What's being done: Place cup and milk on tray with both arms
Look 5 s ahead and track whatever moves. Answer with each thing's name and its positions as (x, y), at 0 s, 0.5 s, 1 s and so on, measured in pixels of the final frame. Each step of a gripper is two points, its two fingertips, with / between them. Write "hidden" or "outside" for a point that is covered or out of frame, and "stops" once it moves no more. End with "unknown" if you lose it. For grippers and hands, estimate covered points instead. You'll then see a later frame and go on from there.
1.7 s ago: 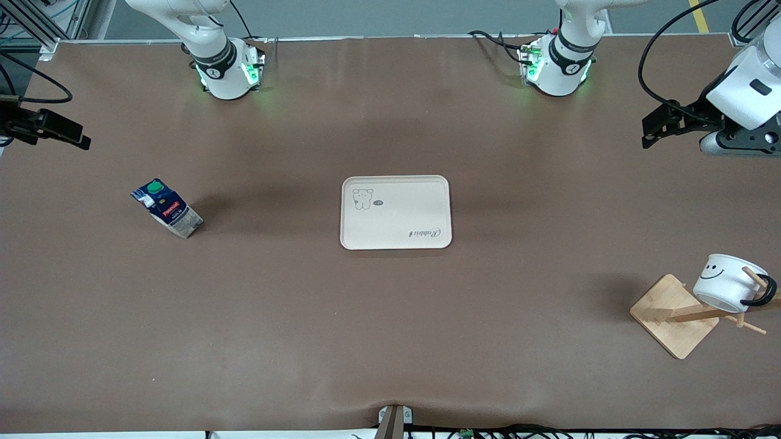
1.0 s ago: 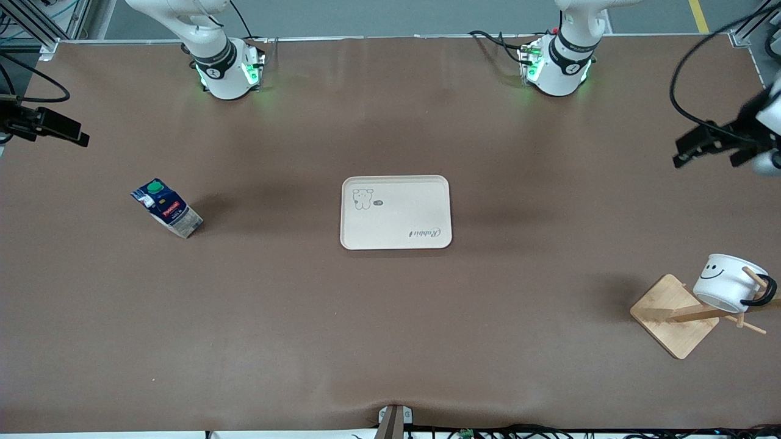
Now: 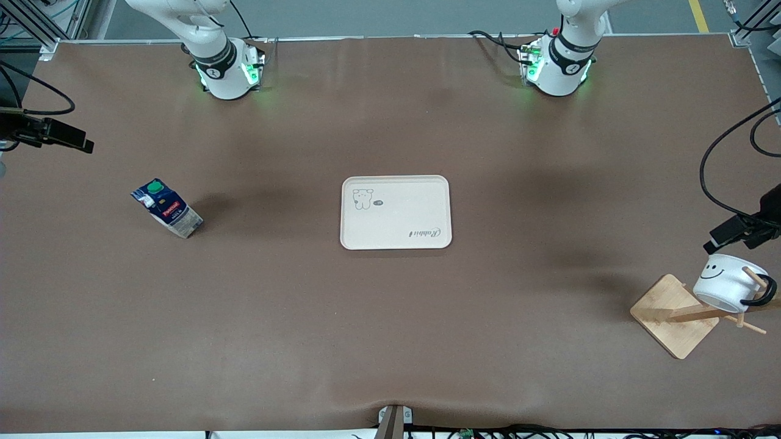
white smiley mug: (731, 283) (731, 285) (731, 286) (733, 287) (734, 286) (731, 280) (715, 270) (681, 251) hidden hidden hidden
robot's left gripper: (708, 250)/(745, 245) (717, 268)/(752, 262) (715, 279)/(747, 273) (714, 278)/(744, 273) (707, 275)/(720, 273) (704, 275)/(707, 275) (691, 260)/(694, 260) (656, 243)/(658, 244) (596, 234)/(599, 234) (494, 214)/(496, 214) (439, 201)/(441, 201)
robot's right gripper: (43, 142)/(90, 148) (50, 145)/(96, 150) (56, 149)/(101, 154) (67, 155)/(110, 161) (72, 160)/(113, 167) (83, 170)/(123, 177) (80, 214)/(119, 221) (90, 196)/(125, 210) (107, 188)/(140, 202) (119, 187)/(150, 202) (127, 188)/(157, 204)

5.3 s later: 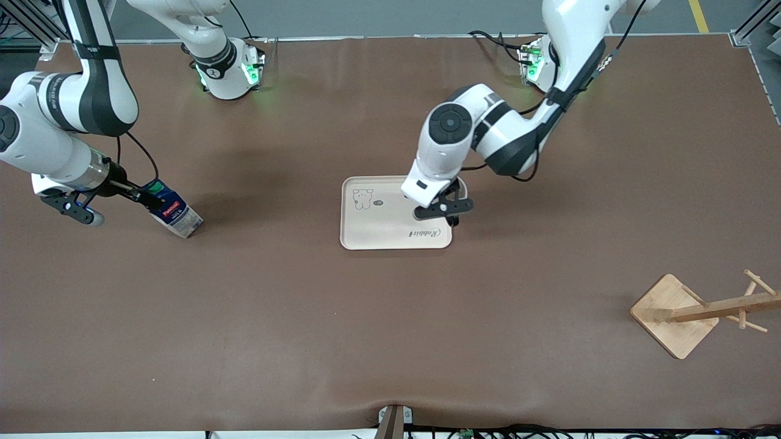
white smiley mug: (449, 195) (437, 188) (433, 191) stops
blue milk carton: (168, 209) (168, 209) (169, 209) (174, 209) (204, 206) (233, 204) (273, 201) (341, 207) (366, 201) stops
robot's left gripper: (426, 199)/(428, 199) (418, 192)/(421, 192) (415, 196)/(417, 195) (413, 193)/(415, 192) (404, 199)/(426, 194) (425, 216)/(462, 208) (502, 244)/(545, 237) (583, 234)/(632, 228) (605, 202)/(658, 196) (656, 176)/(710, 174) (652, 160)/(705, 159)
robot's right gripper: (129, 189)/(158, 205) (136, 189)/(164, 204) (141, 190)/(169, 204) (147, 193)/(164, 203) (144, 189)/(160, 197) (161, 176)/(182, 182) (253, 182)/(275, 184) (323, 196)/(344, 196) (351, 189)/(371, 190) (349, 190)/(369, 191) (350, 195)/(374, 196)

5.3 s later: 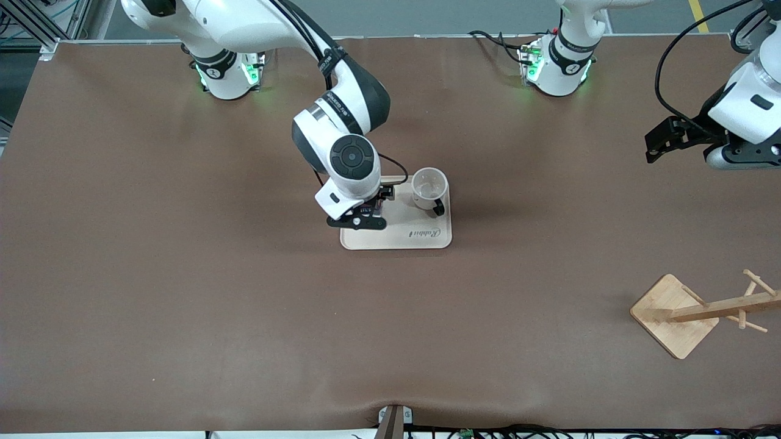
robot's left gripper: (649, 159)/(702, 158) (631, 157)/(683, 158) (637, 159)/(689, 159) (641, 160)/(692, 159) (643, 161)/(694, 159) (641, 160)/(693, 159) (638, 160)/(689, 159) (636, 158)/(687, 158) (638, 156)/(689, 156) (651, 155)/(703, 155) (652, 150)/(706, 152)
robot's right gripper: (345, 196)/(380, 198) (343, 186)/(379, 188) (330, 184)/(368, 188) (286, 170)/(327, 178) (239, 164)/(281, 177) (128, 171)/(167, 192) (68, 156)/(115, 171) (58, 132)/(105, 136) (49, 133)/(97, 137) stops

